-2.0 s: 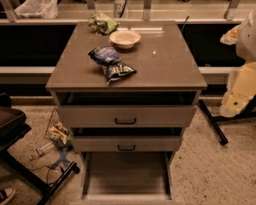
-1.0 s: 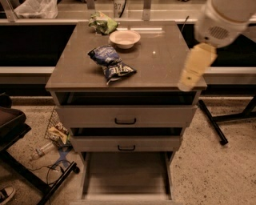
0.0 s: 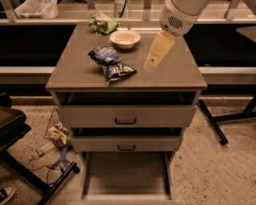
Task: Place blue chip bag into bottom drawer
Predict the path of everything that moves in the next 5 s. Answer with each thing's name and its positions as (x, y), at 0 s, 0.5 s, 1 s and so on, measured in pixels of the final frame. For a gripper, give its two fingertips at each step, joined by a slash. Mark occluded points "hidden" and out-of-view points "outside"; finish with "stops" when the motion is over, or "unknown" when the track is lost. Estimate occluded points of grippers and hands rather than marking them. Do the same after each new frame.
blue chip bag: (111, 64) (111, 64) (111, 64) (111, 64) (110, 64) (108, 64) (107, 64) (112, 63) (130, 64) (155, 77) (189, 109)
robot gripper: (148, 69)/(166, 27) (128, 67)/(146, 29) (110, 66)/(125, 34) (104, 74)/(116, 46) (102, 75)/(112, 54) (102, 73)/(109, 58) (102, 71)/(106, 63) (107, 69)/(111, 61) (125, 70)/(129, 62) (150, 84)/(154, 75) (184, 116)/(188, 106)

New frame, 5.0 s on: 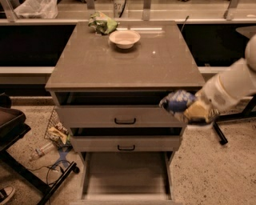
blue chip bag: (189, 109) (202, 139) (198, 146) (189, 149) (176, 159) (163, 168) (159, 171) (150, 173) (138, 175) (131, 176) (128, 177)
robot gripper: (184, 116)/(188, 106) (196, 144)/(199, 135) (192, 150)/(195, 142) (183, 153)/(186, 146) (171, 162)/(174, 155) (159, 171)/(162, 165) (155, 174)/(158, 168) (146, 176)/(149, 170) (135, 177)/(138, 171) (128, 179)/(130, 173) (125, 179)/(128, 173)

